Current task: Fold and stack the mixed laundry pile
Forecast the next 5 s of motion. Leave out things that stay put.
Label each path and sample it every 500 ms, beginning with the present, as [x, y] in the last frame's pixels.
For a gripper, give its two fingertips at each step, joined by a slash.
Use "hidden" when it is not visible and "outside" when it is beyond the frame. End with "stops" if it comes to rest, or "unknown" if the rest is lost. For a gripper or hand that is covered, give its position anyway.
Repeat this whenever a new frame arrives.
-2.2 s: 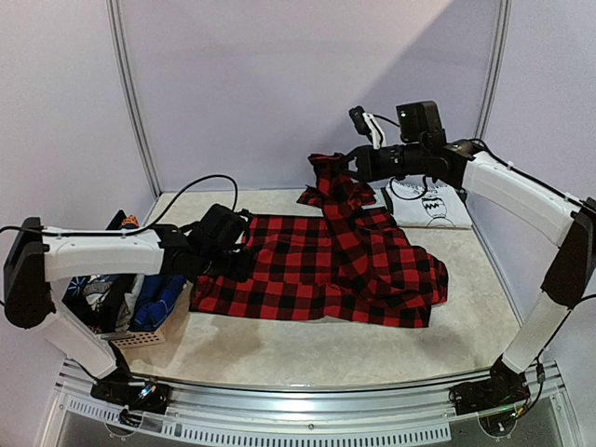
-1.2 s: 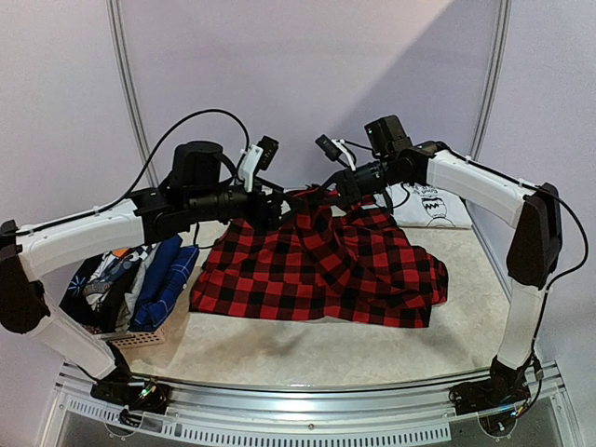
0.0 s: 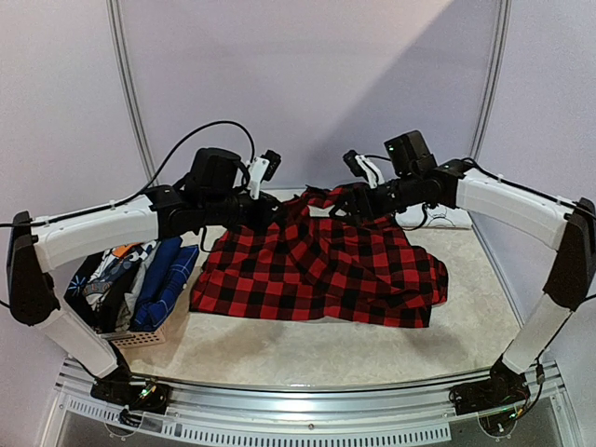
robot's left gripper: [286, 210]/[286, 210] [258, 206]/[258, 206] [256, 214]/[256, 214] [258, 217]/[258, 217] [263, 218]/[263, 218] [264, 218]/[264, 218] [263, 224]/[263, 224] [262, 229]/[262, 229] [261, 233]/[261, 233] stops
robot's right gripper: [331, 216]/[351, 210] [371, 235]/[401, 233] [390, 262]/[418, 261] [403, 293]/[427, 293] [395, 294]/[411, 294] [399, 280]/[418, 281] [396, 292]/[410, 293] [400, 290]/[419, 291] [401, 295]/[418, 296] [410, 294]/[410, 294] [425, 288]/[425, 288]

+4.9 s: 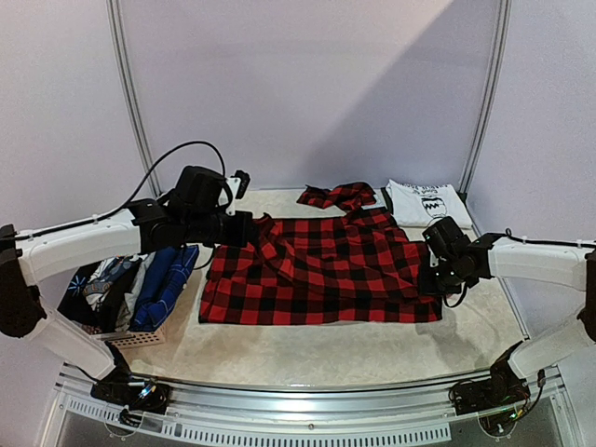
red and black plaid shirt: [327, 267] [327, 268] [328, 268] [328, 268] [328, 268] [328, 268] [328, 269] [328, 277] [328, 286] [328, 290] [328, 291]
robot's left gripper: [258, 230]/[258, 230] [244, 270]/[244, 270] [229, 272]/[242, 273] [243, 252]/[260, 256] [269, 280]/[281, 285] [275, 290]/[285, 294] [272, 298]/[282, 301] [274, 309]/[283, 312] [270, 323]/[280, 327] [265, 326]/[274, 331] [255, 299]/[267, 305]
robot's right gripper: [424, 287]/[424, 287] [425, 298]/[425, 298] [416, 298]/[423, 298] [396, 262]/[411, 263] [355, 282]/[366, 282] [355, 292]/[364, 293] [355, 294]/[364, 294] [356, 304]/[365, 304] [359, 319]/[368, 319] [362, 326]/[373, 326] [363, 290]/[380, 288]

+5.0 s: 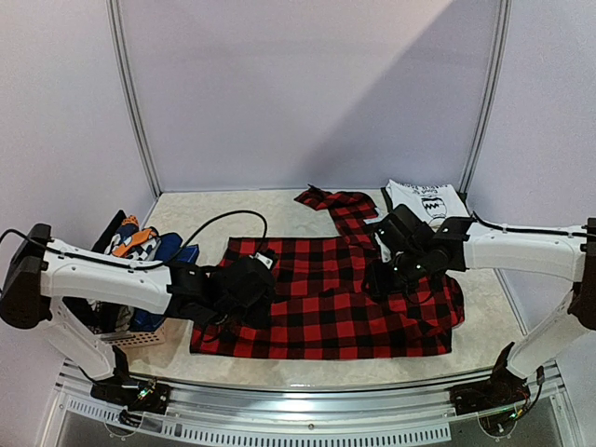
robot's left gripper: [255, 295]/[267, 301] [244, 244]/[255, 248] [236, 225]/[244, 226] [226, 237]/[233, 238] [232, 240]/[236, 240] [237, 243]/[237, 243] [239, 239]/[239, 239] stops
robot's right gripper: [364, 288]/[381, 286] [372, 272]/[389, 272] [376, 270]/[393, 271] [374, 268]/[390, 270] [373, 270]/[389, 271] [379, 265]/[395, 267] [390, 228]/[405, 233] [394, 220]/[408, 225] [390, 231]/[401, 236] [392, 232]/[392, 233] [392, 224]/[392, 224]

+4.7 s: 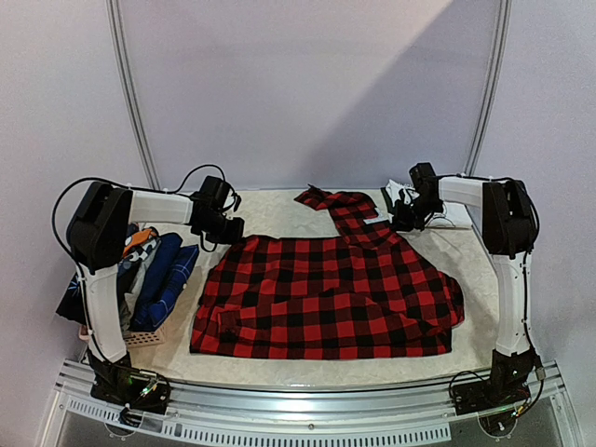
robot's left gripper: [241, 239]/[241, 239] [238, 229]/[238, 229] [233, 233]/[233, 233] [229, 237]/[229, 237] [228, 235]/[228, 235] [224, 256]/[224, 256] [223, 276]/[224, 276] [219, 258]/[234, 262] [256, 245]/[271, 249] [258, 248]/[272, 253] [258, 250]/[271, 254]
robot's right gripper: [391, 228]/[391, 228] [394, 210]/[394, 210] [398, 201]/[398, 201] [401, 206]/[401, 206] [406, 218]/[406, 218] [410, 244]/[410, 245] [412, 267]/[416, 268] [409, 258]/[427, 264] [381, 212]/[402, 220] [370, 221]/[389, 230] [369, 219]/[377, 225]

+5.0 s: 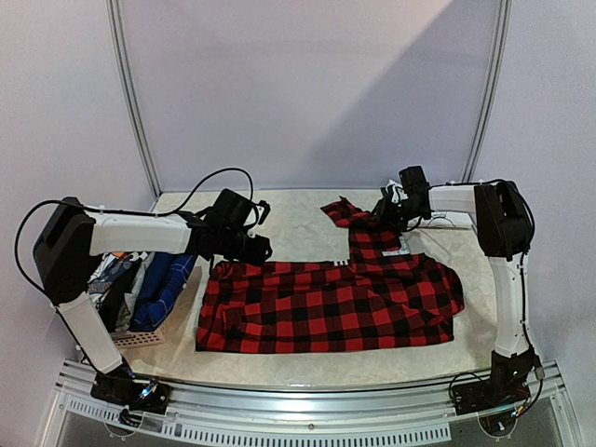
robot's left gripper: [258, 250]/[271, 254] [259, 252]/[271, 256] [261, 249]/[277, 254] [284, 242]/[298, 248] [306, 232]/[319, 239] [321, 231]/[322, 231] [309, 217]/[309, 217] [293, 221]/[293, 221] [301, 241]/[301, 241] [339, 269]/[339, 269] [321, 260]/[321, 260]
robot's right gripper: [368, 219]/[379, 225] [369, 221]/[369, 221] [357, 198]/[357, 198] [354, 206]/[354, 206] [356, 210]/[356, 210] [356, 212]/[356, 212] [358, 210]/[367, 216] [375, 198]/[386, 202] [367, 227]/[379, 228] [374, 280]/[381, 280] [373, 295]/[379, 295]

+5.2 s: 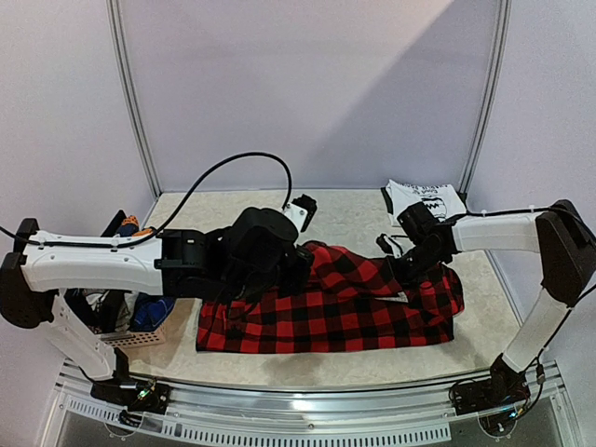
robot's left gripper: [308, 254]/[308, 254] [278, 244]/[278, 244] [252, 243]/[252, 243] [244, 264]/[247, 266] [240, 287]/[261, 301] [267, 277]/[283, 286] [265, 279]/[278, 284] [255, 283]/[268, 287] [232, 276]/[252, 283] [238, 267]/[254, 273] [248, 273]/[263, 279]
robot's right gripper: [373, 289]/[382, 289] [390, 243]/[401, 244] [394, 236]/[406, 238] [391, 238]/[402, 240] [390, 241]/[401, 243] [367, 255]/[375, 257] [356, 275]/[363, 277] [365, 277]/[372, 279] [367, 276]/[374, 277] [363, 273]/[371, 274] [348, 290]/[361, 290]

